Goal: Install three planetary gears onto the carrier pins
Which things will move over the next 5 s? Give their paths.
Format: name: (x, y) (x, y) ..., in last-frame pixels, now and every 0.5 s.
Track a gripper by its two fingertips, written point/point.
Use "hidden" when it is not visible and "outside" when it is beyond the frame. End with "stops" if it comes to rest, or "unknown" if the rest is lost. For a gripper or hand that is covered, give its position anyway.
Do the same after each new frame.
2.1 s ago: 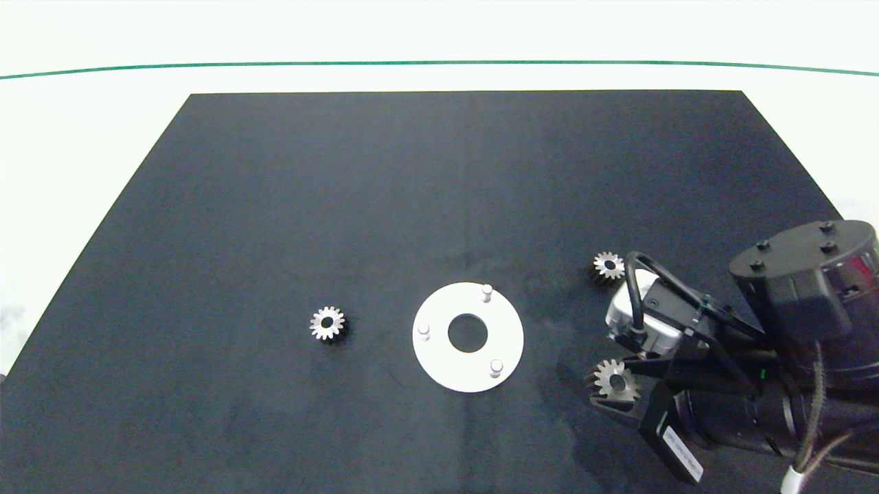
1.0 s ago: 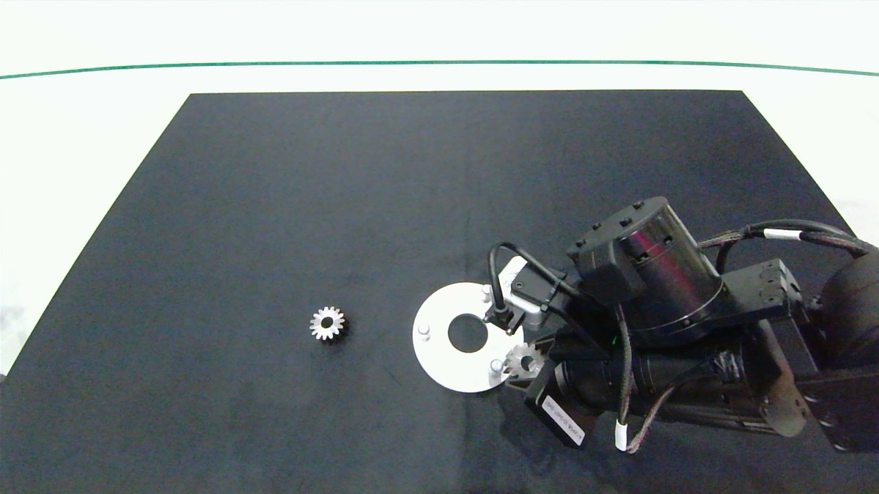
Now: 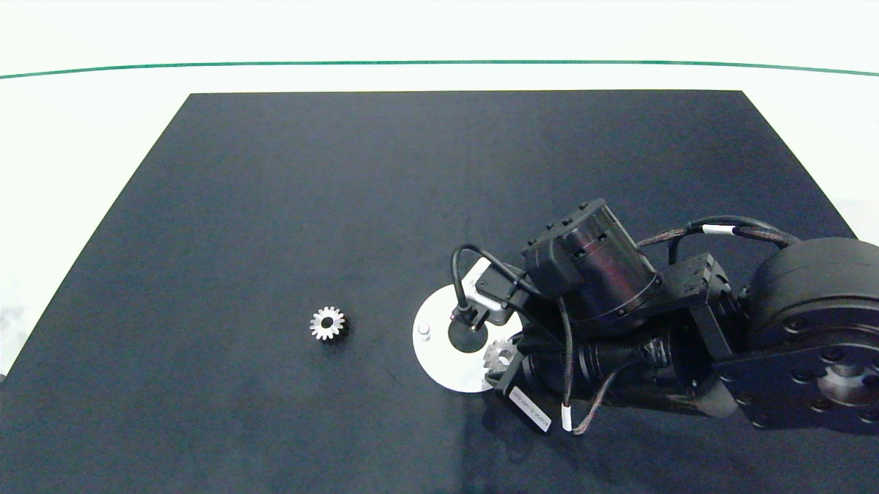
robot's right gripper: (498, 358)/(501, 353) (495, 360)/(498, 356) (494, 362)/(497, 358) (492, 360)/(495, 355) (491, 357)/(494, 353) (471, 400)/(516, 327) (472, 399)/(517, 326) (521, 389)/(570, 313) (628, 331)/(686, 284) (635, 297)/(695, 262) (609, 283)/(666, 252)

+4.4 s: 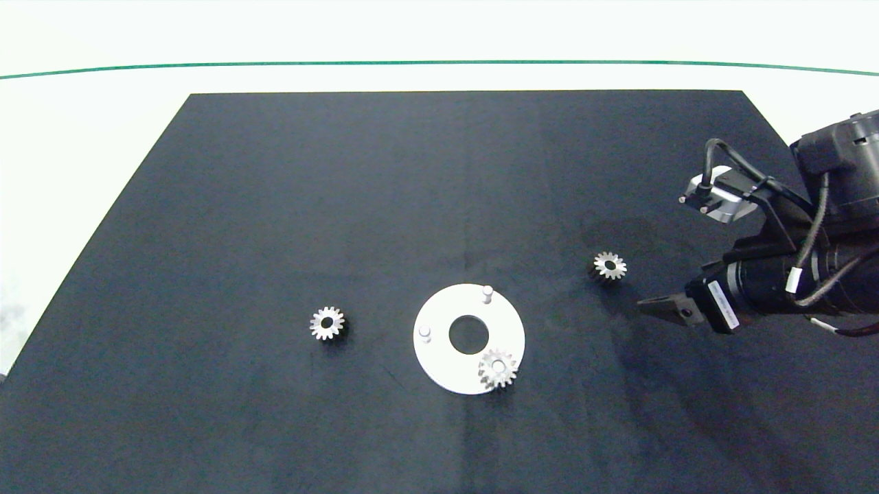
small silver gear: (607, 269) (607, 269) (607, 269) (607, 269) (607, 269) (607, 269) (607, 269) (607, 269) (607, 269) (599, 274) (592, 279)
robot's right gripper: (642, 302)/(704, 265) (613, 284)/(670, 253) (596, 279)/(652, 250) (585, 278)/(639, 249) (582, 273)/(633, 246) (583, 272)/(627, 249) (587, 271)/(622, 253) (590, 269)/(617, 255) (593, 268)/(612, 259) (595, 266)/(606, 260) (585, 280)/(593, 274)

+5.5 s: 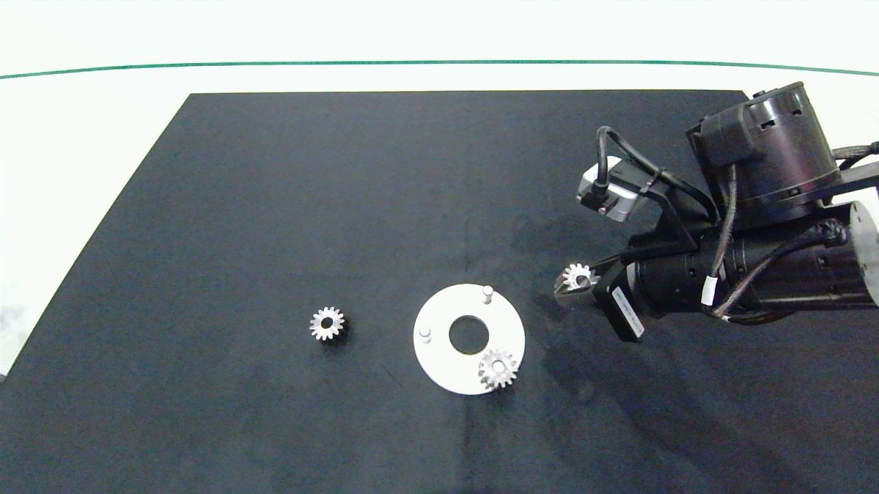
small silver gear: (578, 281) (551, 283) (521, 280) (506, 281) (499, 281) (492, 281) (488, 282) (486, 283) (486, 287) stops
robot's right gripper: (567, 284)/(575, 276) (542, 286)/(550, 277) (513, 282)/(521, 274) (499, 284)/(507, 276) (490, 285)/(497, 276) (484, 288)/(491, 280) (480, 281)/(488, 273) (480, 286)/(488, 278) (459, 310)/(506, 260) (459, 311)/(506, 262) (506, 298)/(559, 244)

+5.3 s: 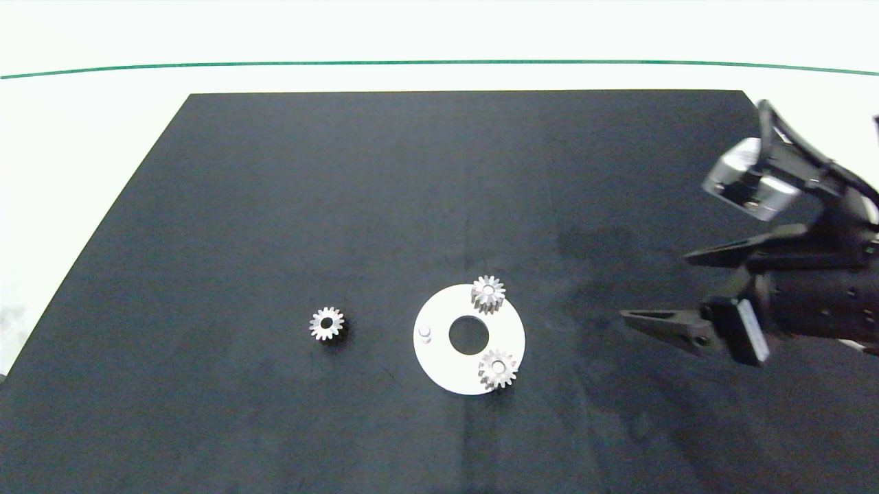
robot's left gripper: outside outside/(58, 423) (103, 353)/(192, 403) (162, 351)/(241, 396) (172, 347)/(249, 390) (209, 320)/(282, 356) (248, 341)/(312, 380) (257, 342)/(321, 383) (270, 303)/(337, 347) (285, 308)/(349, 353) (305, 305)/(367, 350)
robot's right gripper: (621, 308)/(682, 254) (857, 412)/outside outside outside outside outside outside outside (878, 418)/outside stops

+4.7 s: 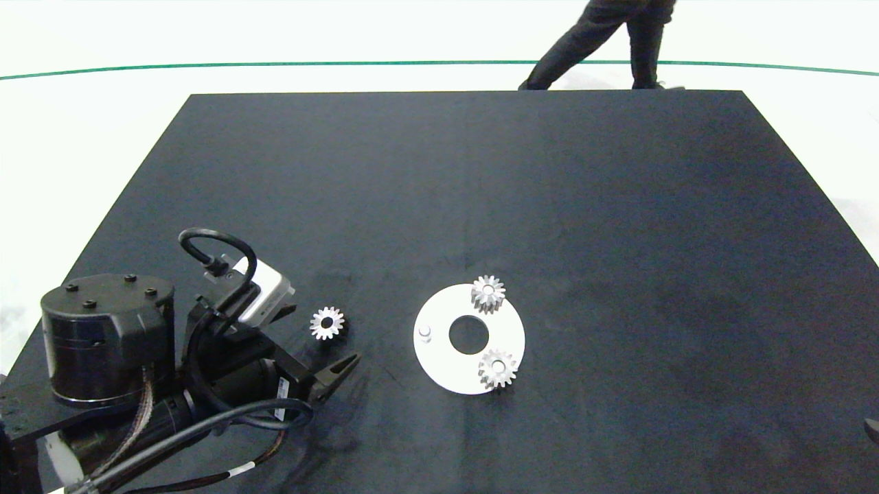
robot's left gripper: (291, 308)/(354, 353) (307, 304)/(368, 349) (309, 303)/(371, 346) (308, 302)/(368, 344) (306, 304)/(365, 344) (310, 310)/(360, 345) (314, 313)/(356, 342) (321, 316)/(353, 339) (329, 320)/(352, 336) (332, 323)/(346, 332) (335, 322)/(341, 326)
robot's right gripper: (877, 419)/outside (878, 419)/outside outside outside outside outside stops

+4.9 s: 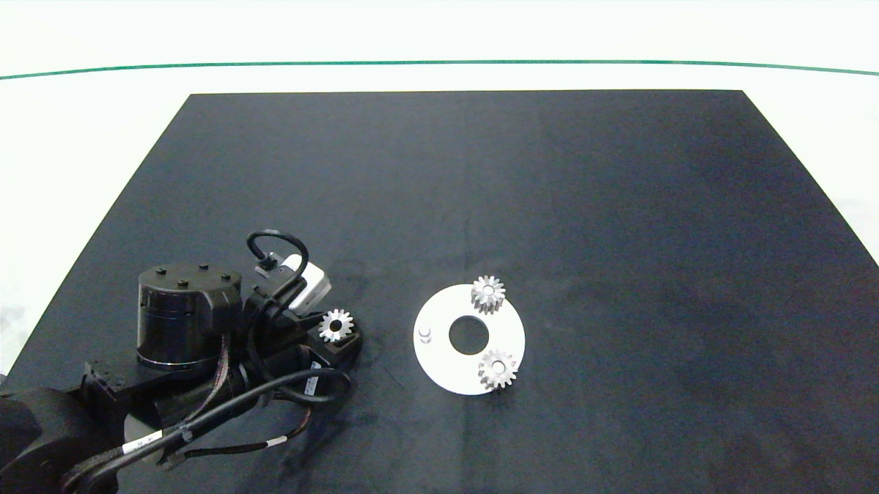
small silver gear: (336, 328) (336, 322) (350, 324) (397, 328) (426, 332) stops
robot's left gripper: (335, 322)/(342, 327) (337, 315)/(341, 318) (352, 318)/(356, 322) (398, 324)/(402, 327) (425, 324)/(428, 328) stops

